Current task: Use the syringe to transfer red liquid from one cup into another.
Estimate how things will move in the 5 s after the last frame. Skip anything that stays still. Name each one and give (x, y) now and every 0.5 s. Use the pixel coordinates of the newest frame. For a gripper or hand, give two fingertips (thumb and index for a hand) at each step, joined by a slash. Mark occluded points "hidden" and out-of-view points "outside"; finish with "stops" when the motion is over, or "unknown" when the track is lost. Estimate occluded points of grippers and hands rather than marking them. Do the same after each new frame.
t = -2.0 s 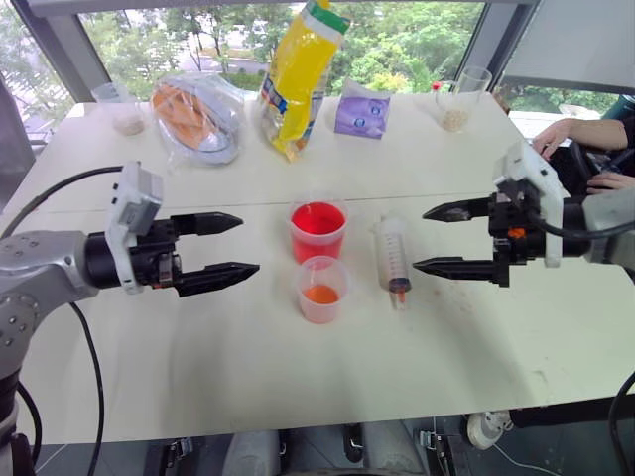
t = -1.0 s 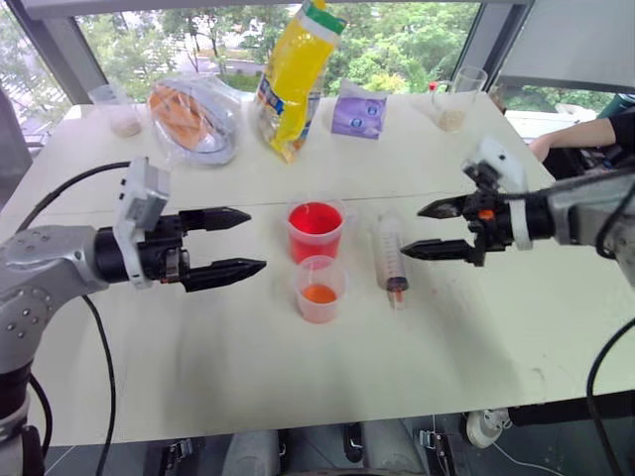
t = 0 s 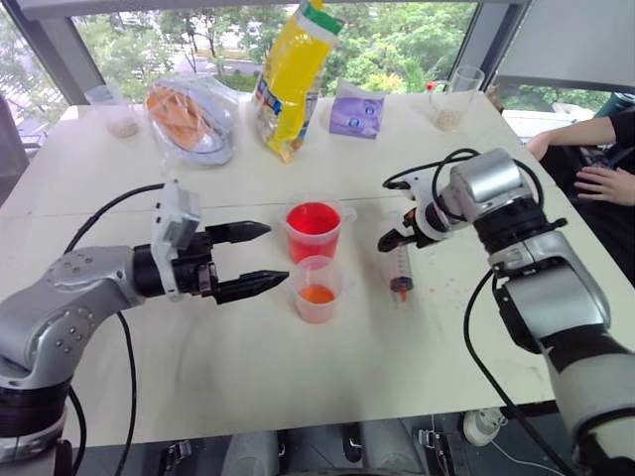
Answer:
clear plastic syringe: (395, 257) (421, 258) (374, 135) (325, 132) (316, 175) (316, 178) (316, 180) (317, 175) (318, 170) (316, 168) (311, 169)
left gripper: (271, 229)/(290, 274) (267, 222)/(286, 268) (251, 177)/(271, 223) (255, 144)/(276, 189) (283, 108)/(311, 151) (304, 119)/(319, 140) (318, 124)/(324, 131) (319, 116)/(326, 124) (321, 108)/(328, 117) (310, 99)/(325, 121) (292, 89)/(320, 135)
right gripper: (386, 237)/(378, 249) (404, 233)/(393, 248) (355, 113)/(344, 121) (315, 105)/(297, 115) (308, 148)/(292, 167) (307, 149)/(290, 170) (307, 150)/(289, 171) (309, 149)/(291, 169) (311, 147)/(293, 167) (308, 147)/(291, 167) (303, 148)/(284, 169)
human hand on the right: (599, 169)/(578, 170) (597, 169)/(580, 176) outside (623, 178)/(621, 186) outside outside outside outside outside outside outside

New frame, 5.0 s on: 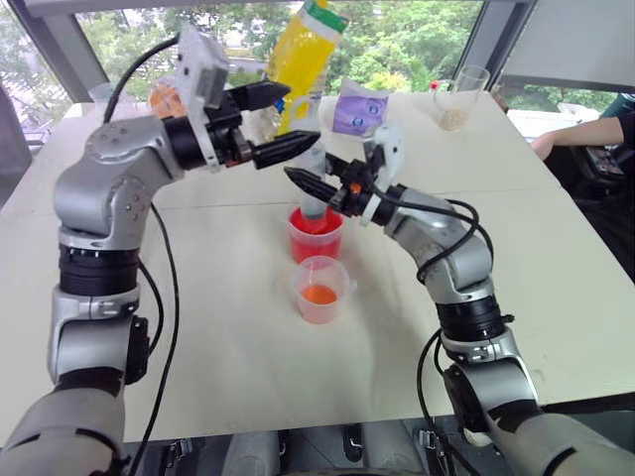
clear plastic syringe: (311, 169) (338, 121) (339, 180) (333, 208) (327, 213) (326, 214) (324, 217) (321, 221) (319, 223) (320, 205) (409, 168)
left gripper: (292, 89)/(320, 135) (259, 82)/(283, 125) (286, 75)/(304, 121) (318, 91)/(328, 141) (332, 124)/(340, 171) (329, 149)/(332, 159) (325, 156)/(328, 165) (320, 162)/(324, 172) (323, 159)/(327, 203) (273, 146)/(285, 190) (268, 190)/(282, 234)
right gripper: (303, 148)/(284, 169) (322, 111)/(304, 125) (324, 166)/(308, 180) (318, 192)/(302, 209) (315, 195)/(299, 213) (315, 196)/(298, 215) (311, 195)/(294, 213) (307, 194)/(290, 212) (306, 195)/(289, 213) (306, 178)/(289, 191) (394, 145)/(385, 150)

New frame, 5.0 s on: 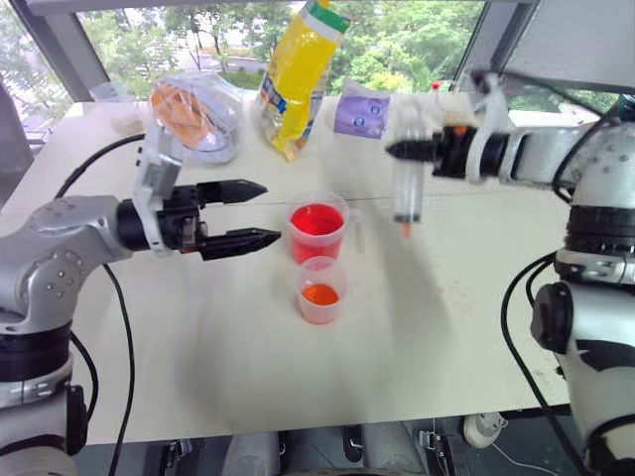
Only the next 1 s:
clear plastic syringe: (409, 168) (414, 255) (405, 258)
left gripper: (268, 190)/(282, 234) (269, 200)/(286, 245) (260, 212)/(277, 258)
right gripper: (394, 145)/(385, 150) (398, 227)/(389, 236) (417, 217)/(395, 227)

